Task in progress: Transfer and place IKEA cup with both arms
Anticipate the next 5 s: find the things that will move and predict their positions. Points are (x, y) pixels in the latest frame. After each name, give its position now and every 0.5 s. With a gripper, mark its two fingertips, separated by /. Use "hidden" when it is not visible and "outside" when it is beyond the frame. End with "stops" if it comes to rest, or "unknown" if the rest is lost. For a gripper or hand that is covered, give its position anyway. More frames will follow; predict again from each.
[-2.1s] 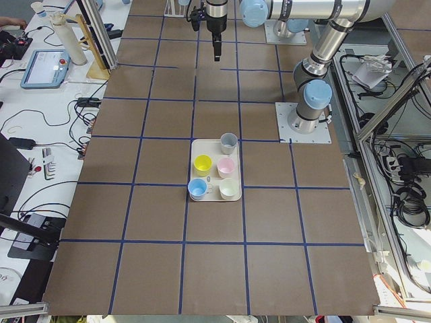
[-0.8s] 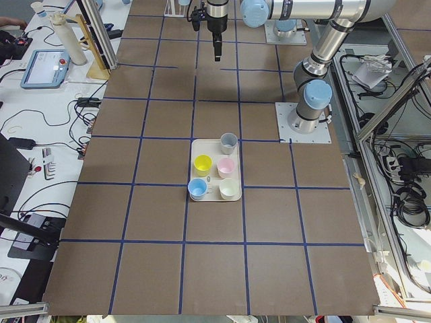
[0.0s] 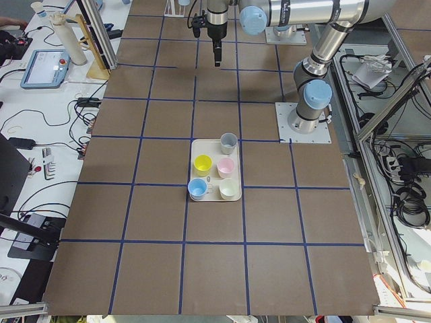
robot's left gripper: (217, 67)/(216, 53) (217, 69)/(216, 55) (218, 68)/(217, 54) (219, 68)/(217, 54) (219, 68)/(217, 55) (216, 65)/(215, 50) (213, 44)/(211, 24) (209, 28)/(206, 6) (207, 25)/(201, 5) (208, 15)/outside (208, 8)/outside

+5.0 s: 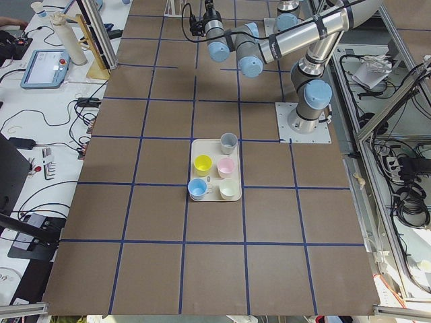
light blue cup: hidden hidden (212, 2) (213, 2) (213, 3) (213, 3) (213, 2) (213, 1) (211, 6) (208, 30) (204, 65)
robot's left gripper: (208, 8)/outside (209, 3)/outside (208, 3)/outside (209, 1)/outside outside outside outside outside outside (197, 22)/(197, 21) (191, 61)/(191, 60)
robot's right gripper: outside outside outside/(213, 3) outside/(214, 4) outside/(214, 4) outside/(214, 4) outside/(214, 5) outside/(212, 3) outside outside outside

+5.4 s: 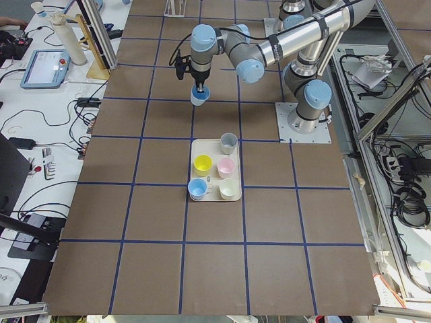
light blue cup: (200, 96) (200, 111) (200, 126) (199, 141) (204, 144) stops
robot's left gripper: (199, 93)/(199, 92) (204, 117)/(204, 116) (201, 132)/(202, 132) (203, 139)/(204, 139) (208, 140)/(208, 139) (206, 141)/(209, 133) (194, 123)/(199, 108) (196, 81)/(200, 68) (207, 60)/(209, 47) (214, 58)/(215, 44) (216, 57)/(218, 44)

